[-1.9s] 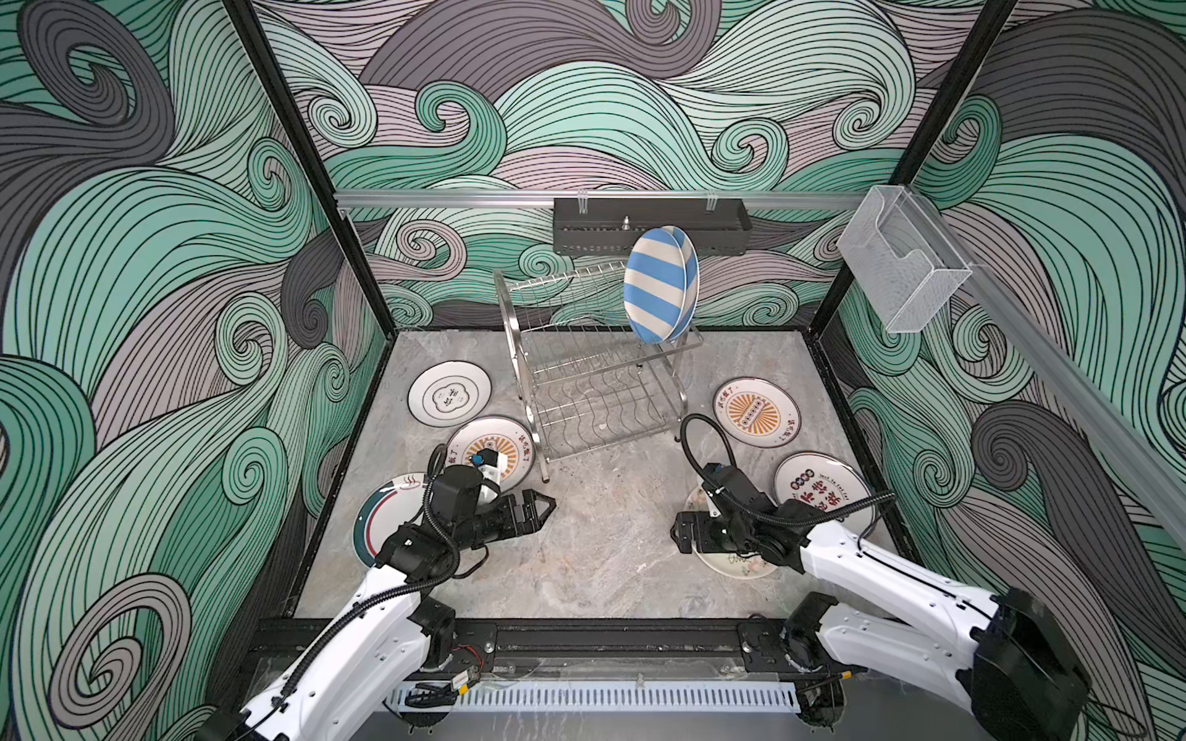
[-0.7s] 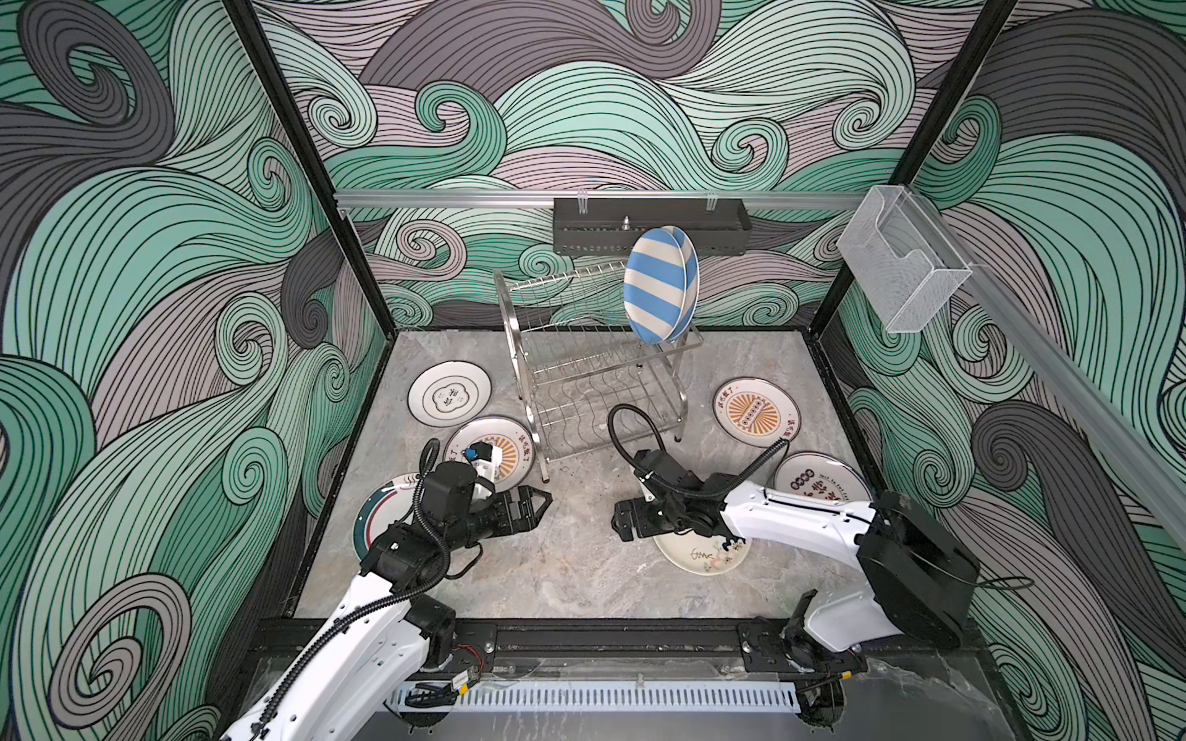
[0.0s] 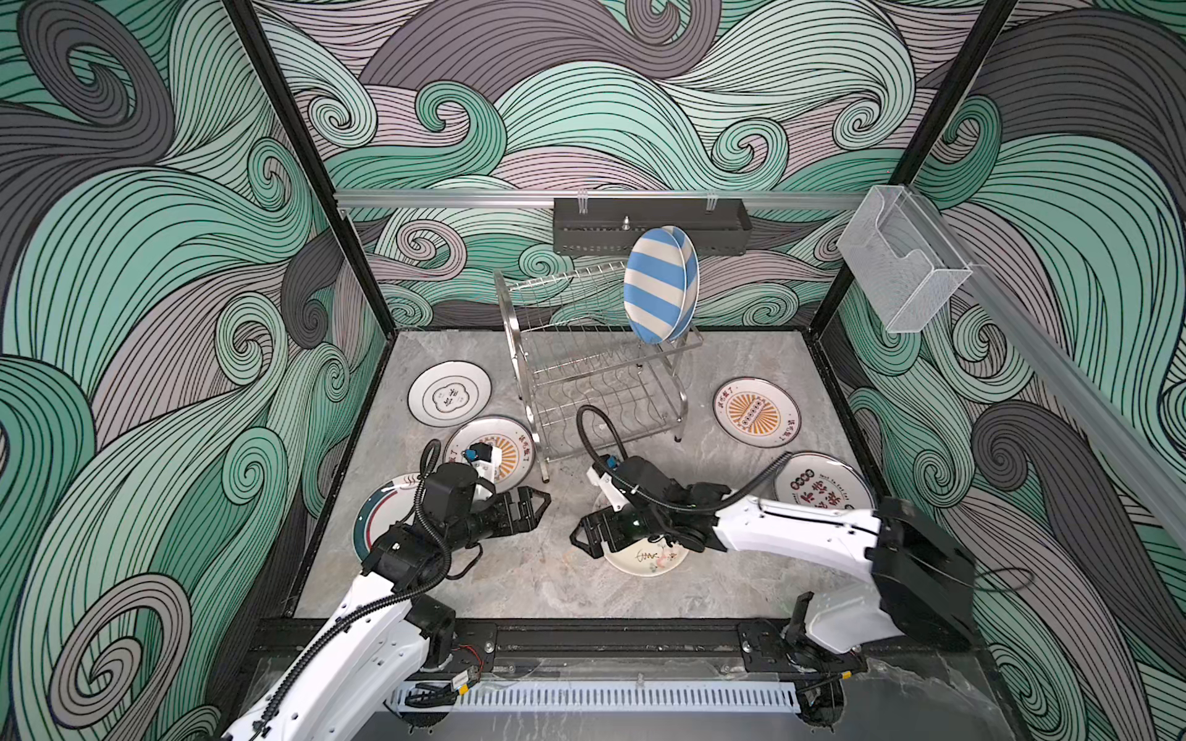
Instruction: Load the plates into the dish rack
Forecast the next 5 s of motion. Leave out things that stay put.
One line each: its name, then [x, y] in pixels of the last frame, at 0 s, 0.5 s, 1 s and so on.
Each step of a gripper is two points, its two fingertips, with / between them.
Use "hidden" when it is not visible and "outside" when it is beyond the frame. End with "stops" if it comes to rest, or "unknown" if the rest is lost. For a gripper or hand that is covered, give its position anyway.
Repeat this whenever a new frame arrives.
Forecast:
cream floral plate: [643, 526] [641, 524] [641, 524] [641, 524] [634, 524] [640, 527] [648, 515] [646, 455] [641, 339] [635, 275] [634, 262]
robot's left gripper: [512, 505]/[550, 499] [534, 516]/[572, 514] [546, 518]/[584, 516] [550, 517]/[588, 515] [549, 516]/[588, 514] [546, 515]/[585, 514] [523, 482]/[566, 483] [492, 476]/[536, 472] [494, 478]/[537, 478] stops
robot's right gripper: [572, 540]/[608, 524] [683, 532]/[719, 535] [680, 542]/[709, 550] [671, 527]/[696, 537] [663, 519]/[673, 525] [671, 527]/[673, 528] [694, 531]/[696, 532] [698, 447]/[701, 447] [692, 318]/[695, 317] [678, 266]/[681, 266] [664, 246]/[668, 245]

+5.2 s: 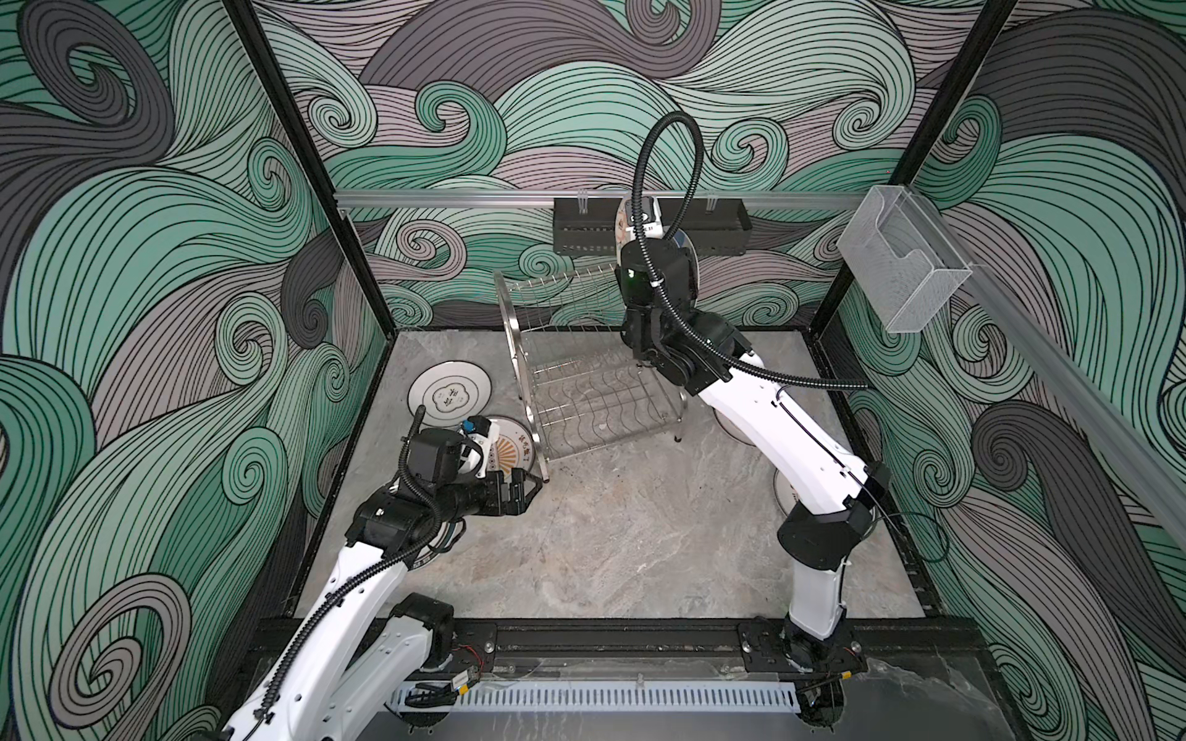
cream floral plate: [637, 259] [639, 269] [638, 270] [636, 262] [634, 254] [635, 266] [637, 280] stops
robot's right gripper: [666, 244]/[669, 243] [670, 256]/[673, 255] [663, 262]/[666, 261] [661, 244]/[664, 243] [661, 235]/[665, 234] [656, 258]/[659, 258] [660, 264]/[664, 264] [660, 265]/[689, 262] [669, 277]/[735, 267] [724, 404]/[786, 396] [742, 488]/[797, 494]

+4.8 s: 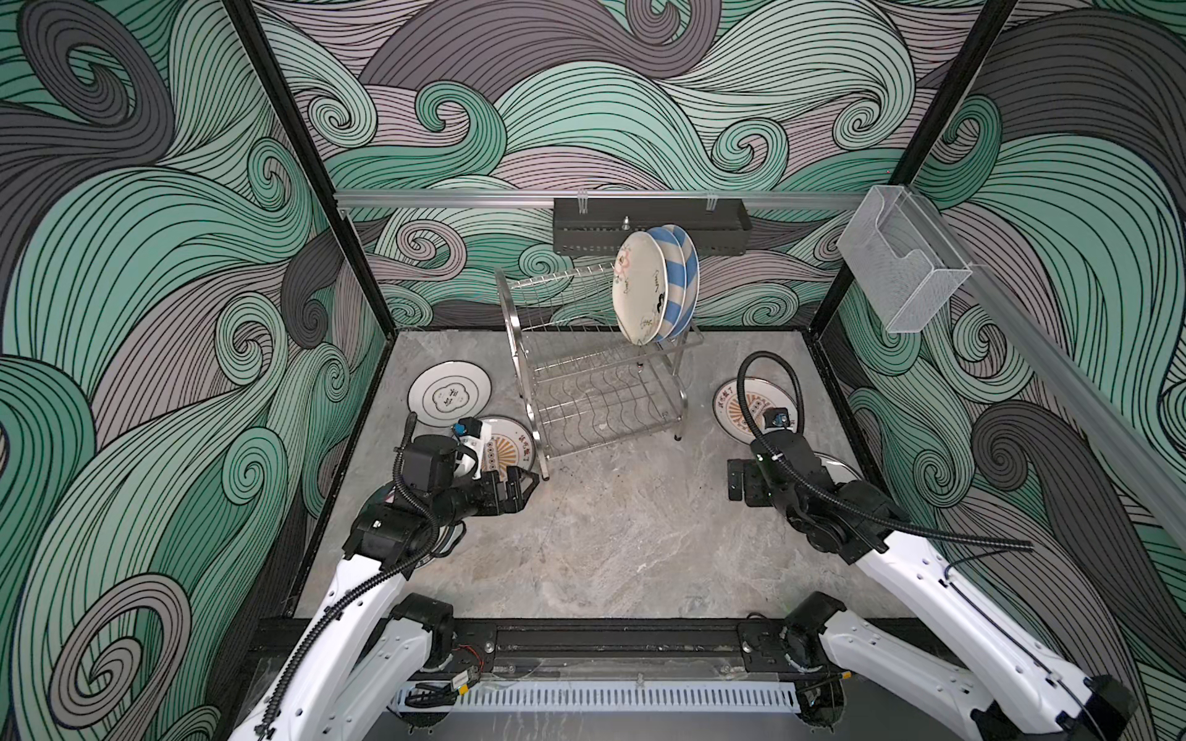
white plate with red characters: [825, 496] [825, 496] [825, 496] [824, 497] [822, 498] [799, 500] [743, 508] [679, 518] [651, 522] stops
robot's left gripper: [497, 481]/[537, 478] [501, 493]/[538, 482] [501, 503]/[537, 490] [501, 503]/[537, 490] [504, 499]/[539, 488] [506, 500]/[540, 488] [510, 503]/[544, 491] [518, 508]/[551, 497] [521, 518]/[556, 509] [542, 527]/[580, 523] [559, 528]/[596, 527]
robot's right gripper: [732, 467]/[788, 466] [750, 490]/[804, 503] [751, 483]/[798, 506] [753, 474]/[798, 497] [744, 476]/[787, 499] [722, 479]/[763, 501] [675, 495]/[712, 510] [602, 525]/[636, 528] [602, 517]/[637, 513] [696, 528]/[725, 537] [692, 533]/[711, 541]

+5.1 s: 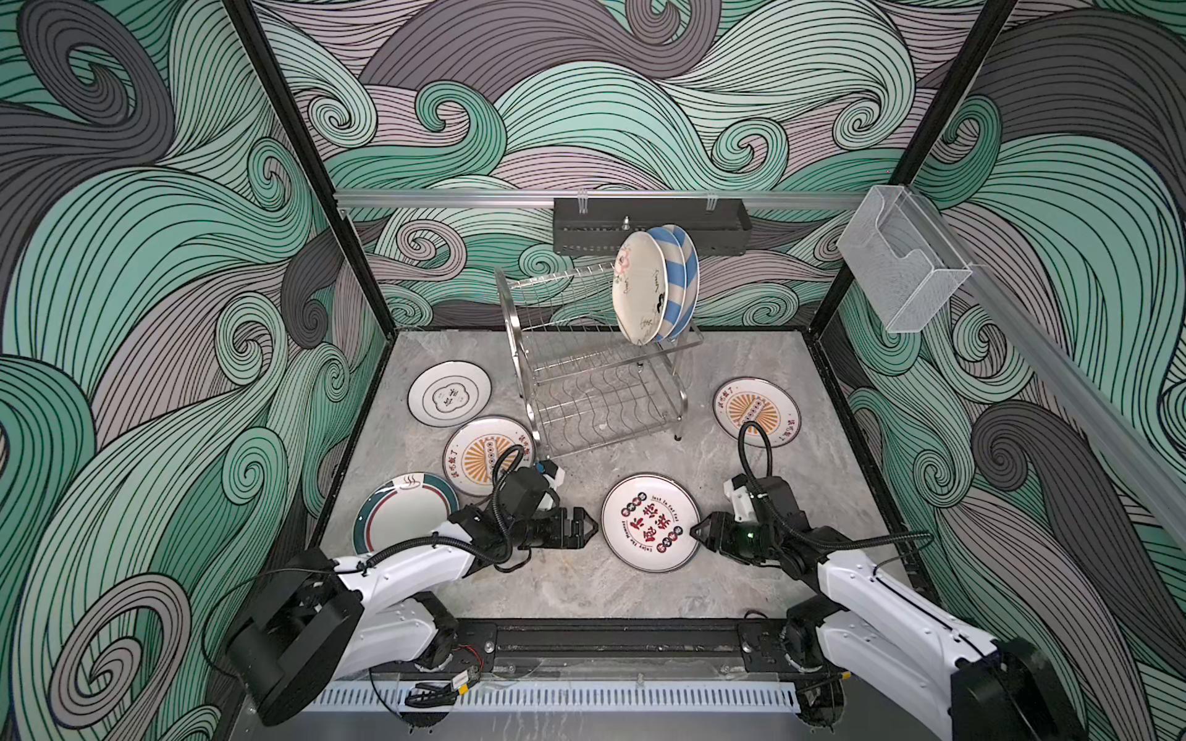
white plate with red characters: [650, 522] [650, 522] [648, 520] [647, 517] [636, 469] [612, 377] [615, 274] [618, 257] [620, 265] [622, 273] [624, 279]
robot's left gripper: [560, 529]/[597, 528] [561, 531]/[599, 530] [560, 532]/[598, 531] [549, 505]/[591, 506] [494, 480]/[537, 474] [506, 486]/[546, 483] stops
robot's right gripper: [691, 533]/[709, 541] [688, 529]/[700, 534] [691, 531]/[696, 534] [690, 522]/[692, 522] [684, 470]/[685, 470] [667, 362]/[669, 362] [665, 265]/[669, 264] [651, 264]/[655, 264] [646, 270]/[649, 270] [649, 278]/[653, 278] [643, 288]/[646, 288]

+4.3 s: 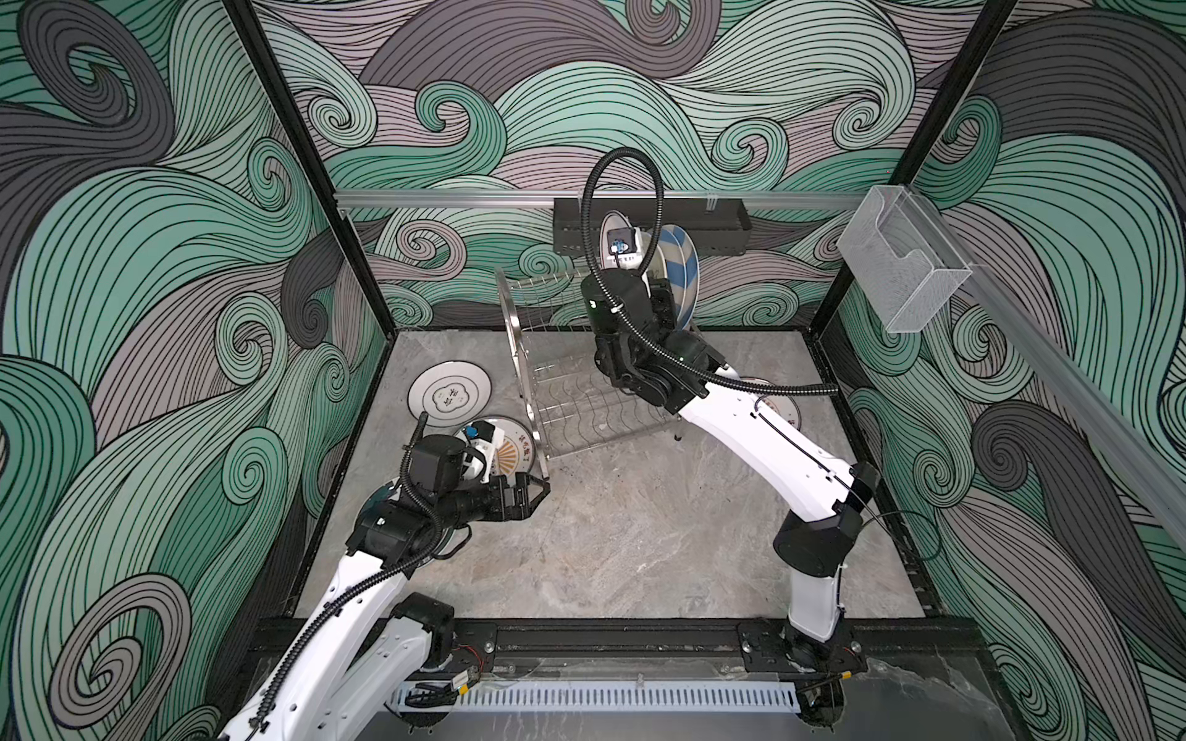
robot's right gripper: [649, 274]/[652, 273] [640, 289]/[643, 288] [646, 291]/[649, 290] [623, 298]/[656, 294] [626, 298]/[687, 286] [703, 400]/[762, 389] [718, 447]/[769, 446] [708, 415]/[750, 420] [702, 425]/[741, 432] [702, 423]/[740, 432] [698, 430]/[734, 440]

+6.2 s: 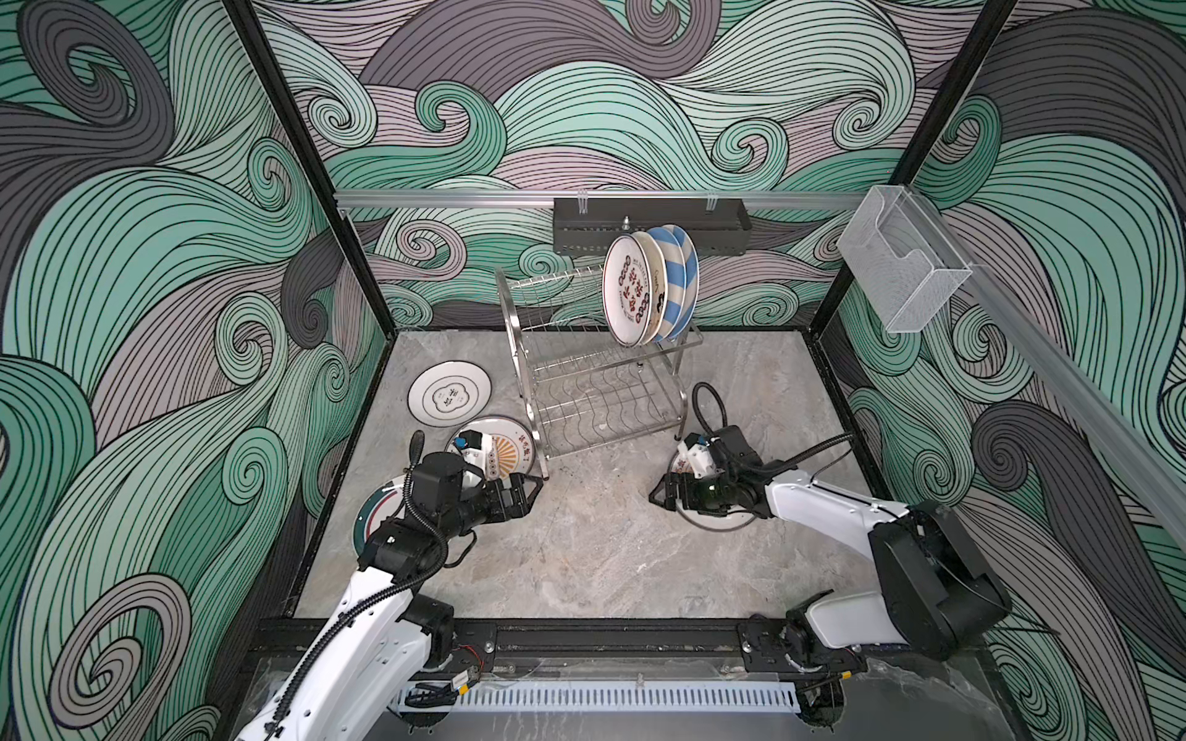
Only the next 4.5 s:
orange sunburst plate: [717, 487] [693, 511] [682, 521] [686, 519] [686, 519] [686, 519] [686, 519] [682, 519] [674, 511] [684, 474]
robot's right gripper: [650, 500]/[685, 505] [614, 515]/[648, 519] [604, 518]/[639, 521] [615, 521]/[652, 522] [687, 501]/[719, 507] [714, 527]/[740, 540] [714, 530]/[734, 543] [719, 536]/[724, 539] [717, 521]/[719, 523] [732, 486]/[735, 487]

